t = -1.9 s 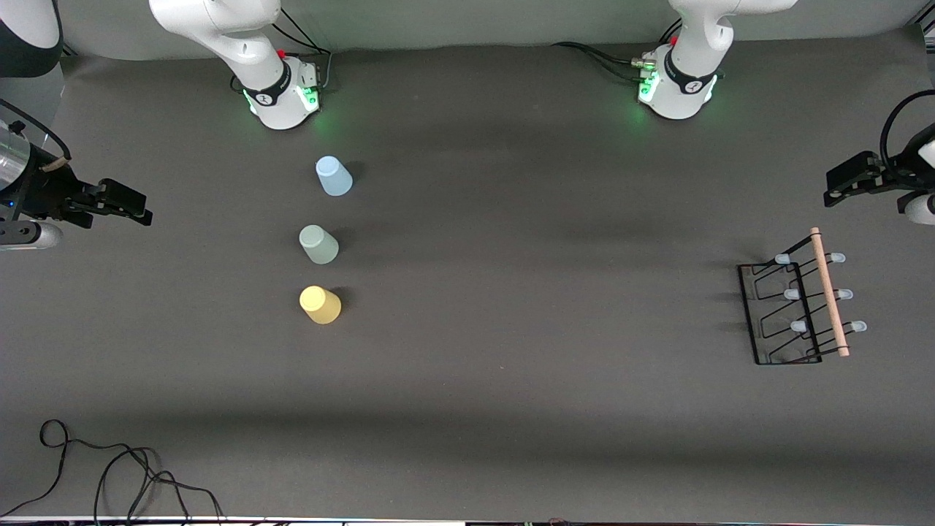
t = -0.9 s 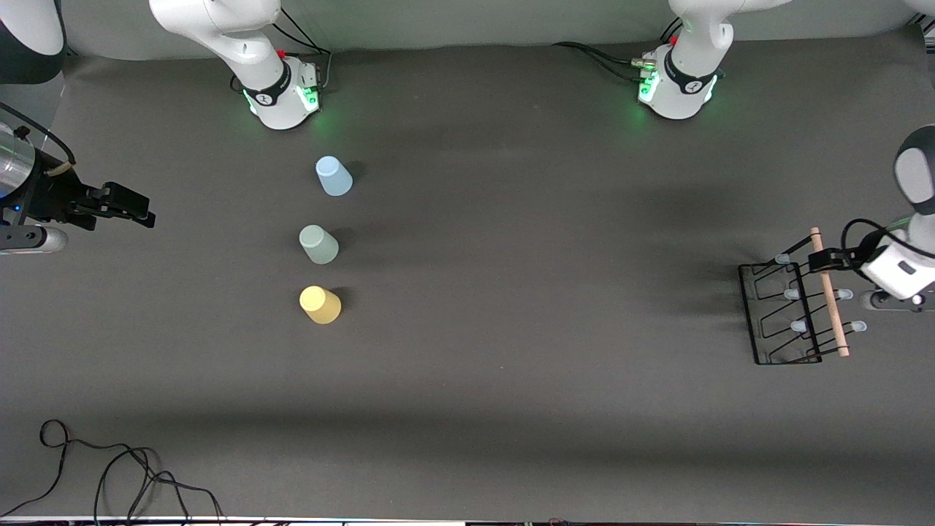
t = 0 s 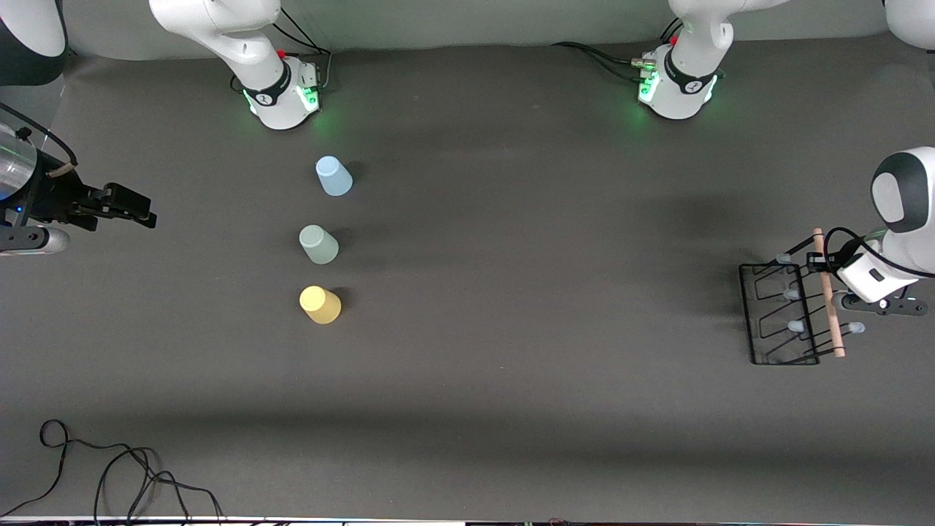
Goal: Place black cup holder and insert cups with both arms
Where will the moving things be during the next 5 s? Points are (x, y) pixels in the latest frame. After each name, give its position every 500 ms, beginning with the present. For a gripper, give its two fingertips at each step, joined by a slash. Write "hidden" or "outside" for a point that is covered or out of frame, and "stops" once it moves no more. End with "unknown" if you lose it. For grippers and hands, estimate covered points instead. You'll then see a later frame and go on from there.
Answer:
black wire cup holder with wooden handle: (796, 302) (725, 295) (653, 287) (577, 277) (490, 249) (447, 244) stops
robot's left gripper: (813, 268)/(820, 268) (804, 275)/(813, 276) (702, 254)/(711, 254) (576, 225)/(585, 225) (481, 199)/(488, 199) (437, 199)/(444, 200) (428, 201)/(435, 201) (420, 203)/(440, 203) (454, 206)/(503, 205) (631, 237)/(687, 233) (795, 230)/(855, 226)
robot's right gripper: (98, 225)/(152, 223) (98, 225)/(152, 223) (98, 225)/(152, 223) (98, 225)/(152, 223) (98, 225)/(152, 223) (98, 225)/(152, 223) (98, 225)/(152, 222) (100, 221)/(154, 219) (179, 218)/(230, 221) (249, 246)/(294, 247) (274, 248)/(313, 249)

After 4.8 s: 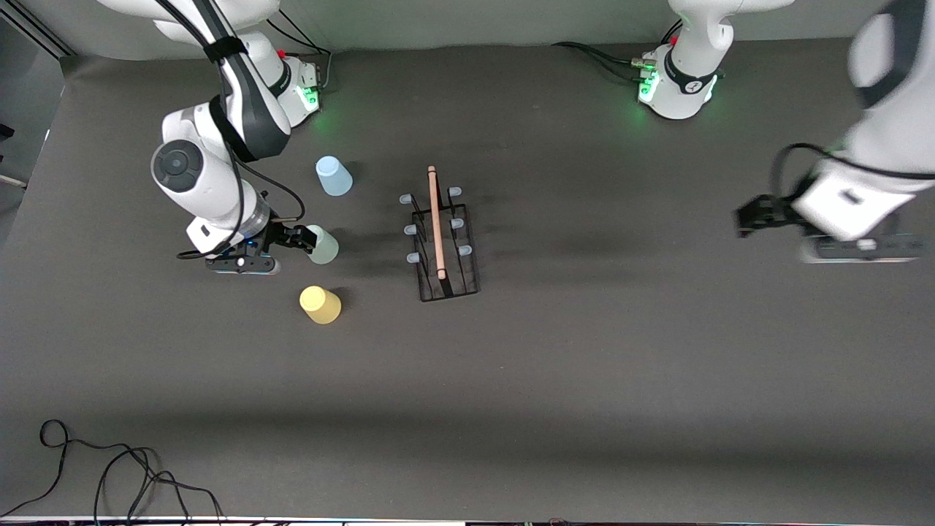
pale green cup: (318, 244) (318, 244) (318, 244) (318, 244) (323, 244) (322, 241) (342, 234) (373, 226) (403, 217) (414, 212) (415, 209)
robot's left gripper: (742, 232)/(801, 230) (809, 225)/(870, 221) (828, 221)/(889, 219) (825, 220)/(887, 218) (816, 213)/(878, 212) (817, 213)/(879, 212) (817, 215)/(880, 214) (816, 212)/(878, 212) (819, 218)/(883, 218) stops
robot's right gripper: (268, 249)/(309, 250) (283, 248)/(320, 249) (291, 247)/(327, 249) (293, 244)/(328, 247) (307, 238)/(340, 241) (309, 238)/(335, 240) (305, 212)/(334, 217) (381, 188)/(409, 196) (397, 196)/(424, 204) (389, 194)/(426, 206) (323, 218)/(365, 228)

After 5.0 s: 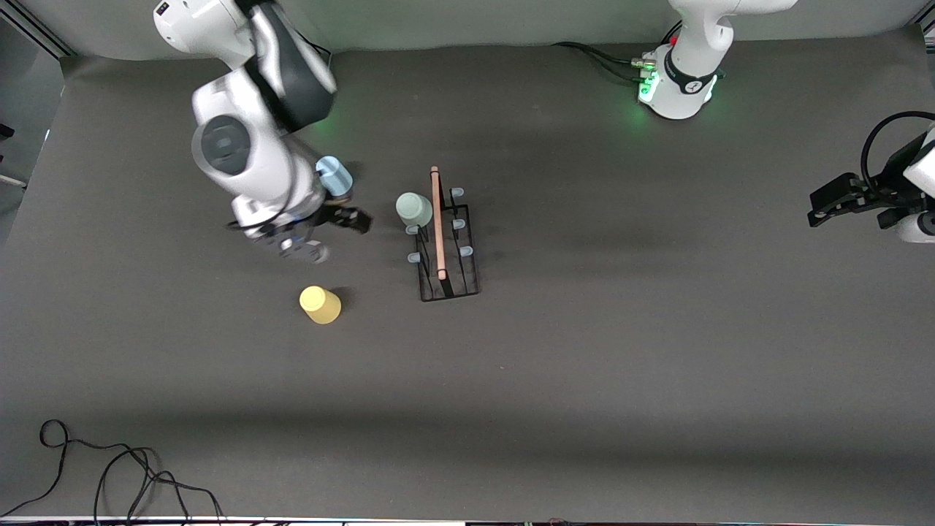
yellow cup: (320, 304) (320, 304) (320, 304) (320, 304) (321, 304) (323, 305) (331, 300) (356, 282) (387, 260) (407, 269) (412, 269)
robot's left gripper: (813, 221)/(878, 222) (811, 224)/(875, 225) (806, 232)/(870, 233) (808, 235)/(871, 237) (806, 239)/(869, 240) (805, 239)/(868, 242) (814, 225)/(879, 228) (814, 221)/(879, 224) (814, 220)/(879, 223) stops
robot's right gripper: (324, 217)/(365, 227) (263, 263)/(305, 269) (270, 302)/(308, 308) (284, 302)/(321, 308) (291, 301)/(327, 307) (305, 296)/(339, 301) (315, 294)/(341, 298) (332, 259)/(358, 264) (376, 242)/(403, 251) (396, 257)/(423, 267) (400, 256)/(427, 266)

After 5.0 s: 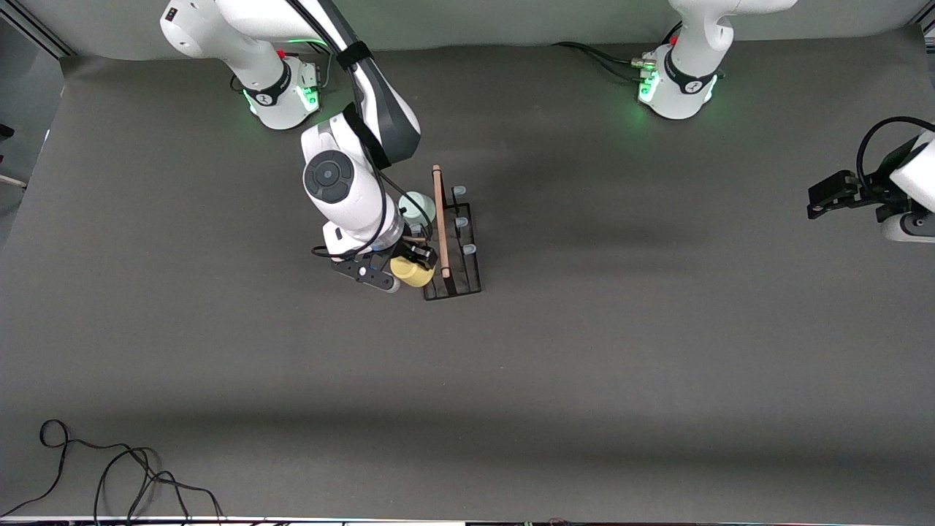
robot's right gripper: (400, 256)/(427, 266) (405, 252)/(432, 261) (400, 251)/(435, 263) (370, 251)/(409, 265) (250, 231)/(297, 242) (155, 212)/(208, 223) (118, 209)/(172, 218) (105, 208)/(163, 213) (93, 206)/(151, 207) stops

